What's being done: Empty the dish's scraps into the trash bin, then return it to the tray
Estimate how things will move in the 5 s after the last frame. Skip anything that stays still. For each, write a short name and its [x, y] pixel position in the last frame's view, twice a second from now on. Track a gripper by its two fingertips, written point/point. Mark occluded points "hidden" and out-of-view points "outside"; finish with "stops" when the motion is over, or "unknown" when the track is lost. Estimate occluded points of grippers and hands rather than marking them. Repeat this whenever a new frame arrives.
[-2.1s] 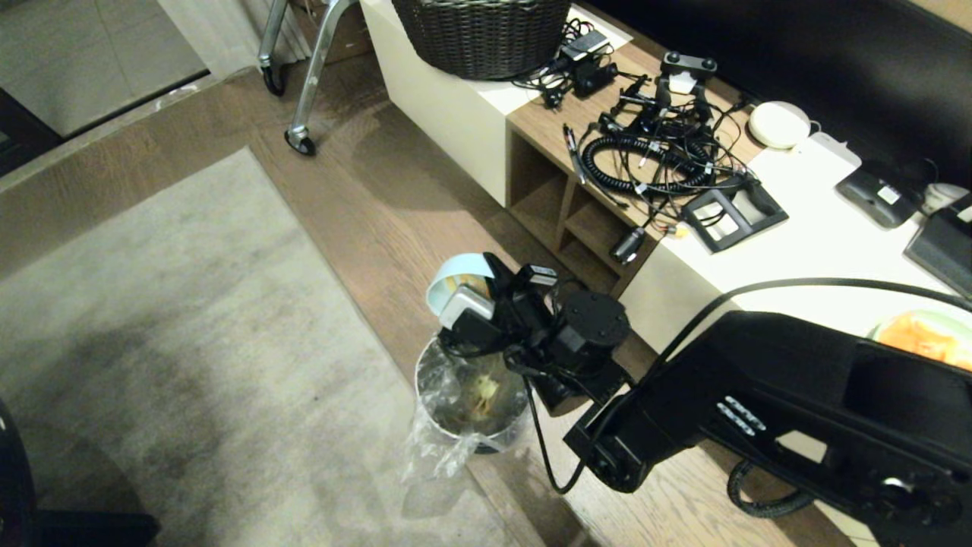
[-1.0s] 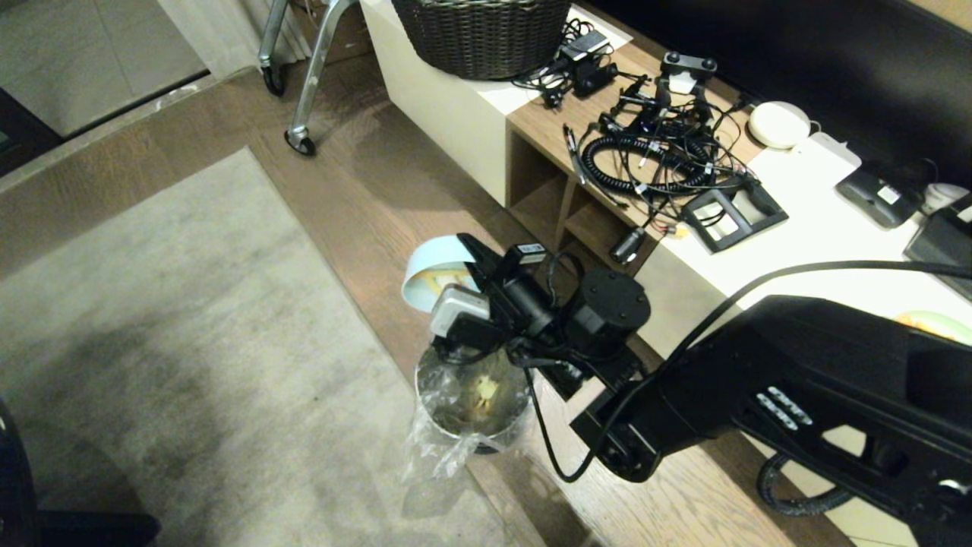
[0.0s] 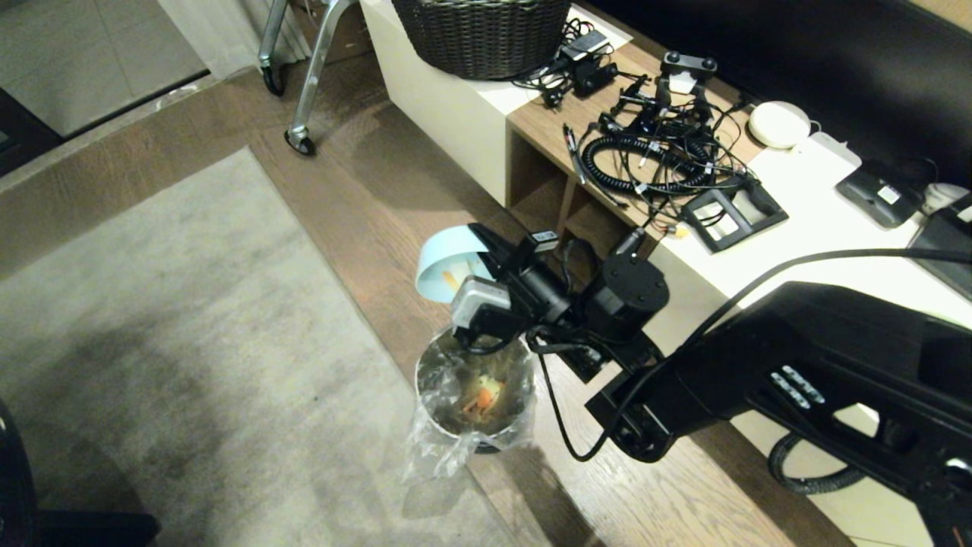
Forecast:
light blue bowl: [457, 266] [453, 255] [448, 245] [443, 229] [437, 227] [434, 211] [436, 188] [438, 166] [440, 143] [440, 133] [439, 114]
white food scrap: [462, 272] [456, 264] [451, 255] [447, 243] [441, 241] [439, 228] [441, 207] [442, 192] [443, 178] [457, 231] [478, 308]
robot's right gripper: [469, 229]/[471, 226] [457, 221]/[458, 218] [458, 205]/[460, 202] [453, 187]/[455, 183] [450, 184]/[452, 180] [444, 171]/[445, 168] [447, 146]/[449, 142] [453, 118]/[455, 114] [456, 82]/[459, 78] [450, 73]/[453, 69] [454, 62]/[457, 58]

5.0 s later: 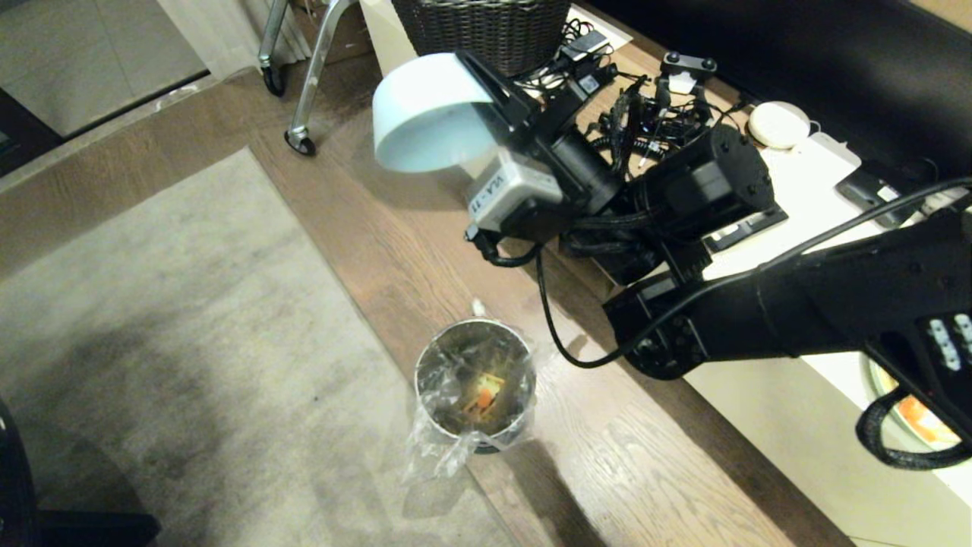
light blue bowl: [439, 114] [455, 135] [476, 152] [504, 152] [541, 153] [613, 213] [704, 289] [806, 374] [908, 459] [951, 522] [955, 545]
white food scrap: [478, 308] hidden [503, 239] stops
robot's right gripper: [454, 62]/[457, 58] [472, 84]/[475, 80] [503, 108]/[507, 104] [541, 113]/[545, 111] [574, 113]/[578, 111] [649, 183]/[653, 181] [737, 266]/[741, 265] [830, 389]/[834, 388] [970, 436]/outside outside outside

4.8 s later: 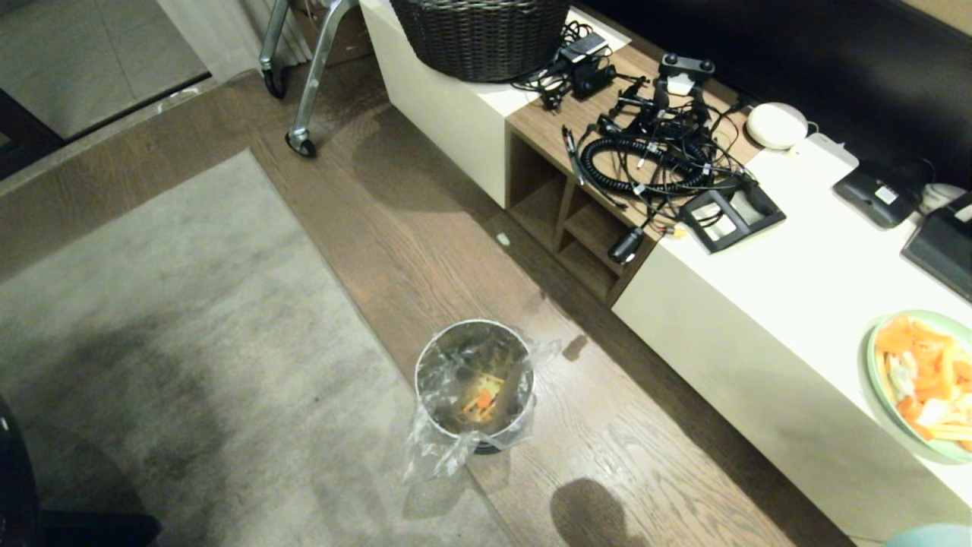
orange food scraps: [481, 401] [481, 401] [481, 401] [482, 404] [483, 420] [483, 439] [485, 458] [486, 474] [486, 481] stops
white food scrap: [503, 239] [503, 239] [503, 239] [503, 245] [503, 271] [503, 298] [503, 324] [503, 347] [503, 355] stops

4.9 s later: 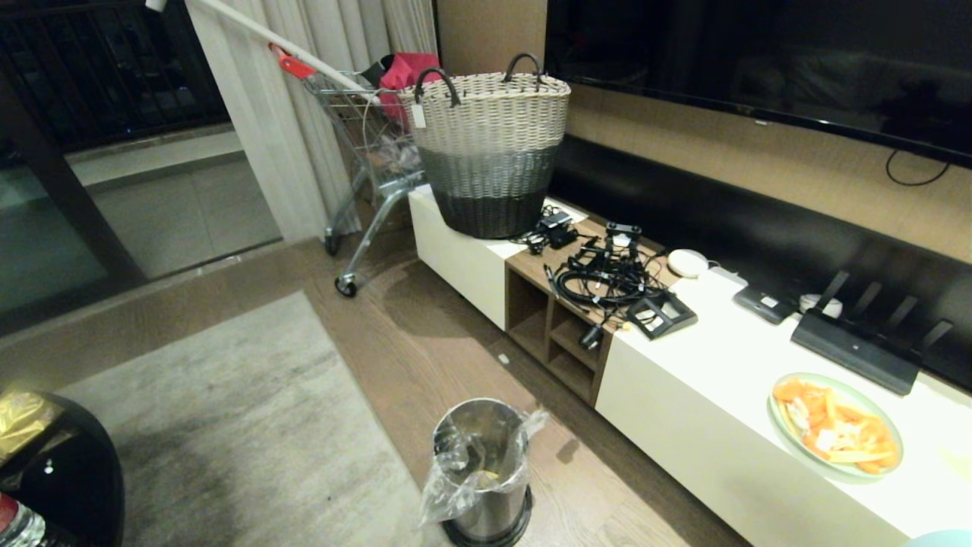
white food scrap: [503, 359] [503, 359] [503, 351] [501, 330] [501, 314] [504, 313] [541, 314] [592, 318] [700, 347] hidden hidden

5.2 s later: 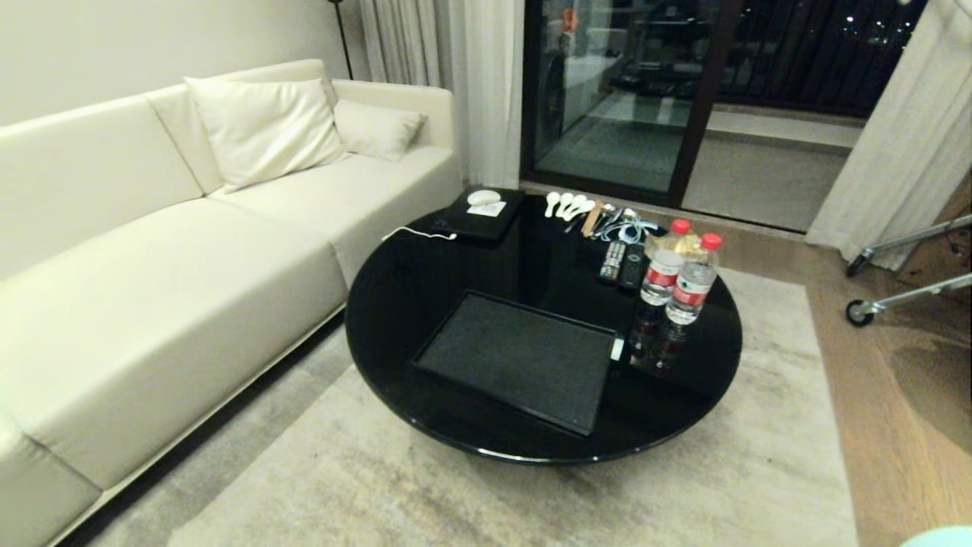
light blue bowl: [957, 545] [957, 545] [957, 545] [957, 545] [957, 545] [969, 545] [919, 483] [765, 418] [635, 404] [559, 402] [532, 402]
robot's right gripper: outside outside outside outside outside outside [968, 410]/outside [751, 366]/[754, 364] [641, 393]/[643, 392] [577, 393]/[580, 392] [560, 401]/[563, 401]

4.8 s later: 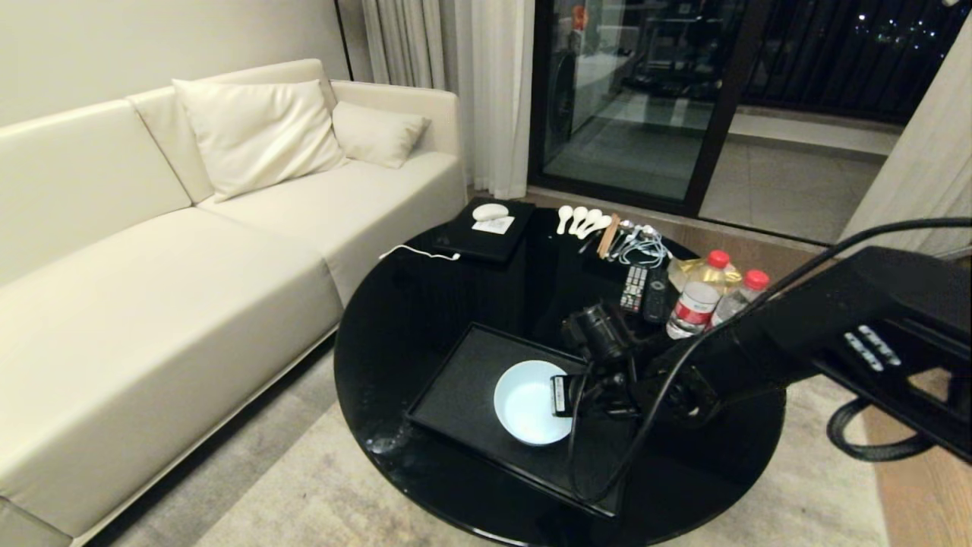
robot's right gripper: [564, 398]/[567, 398] [559, 397]/[562, 397] [575, 397]/[577, 397] [577, 397]/[579, 397] [578, 400]/[580, 401] [570, 399]/[591, 401] [561, 385]/[603, 389] [565, 370]/[617, 376] [580, 389]/[642, 392] [605, 391]/[634, 392] [626, 372]/[627, 372]

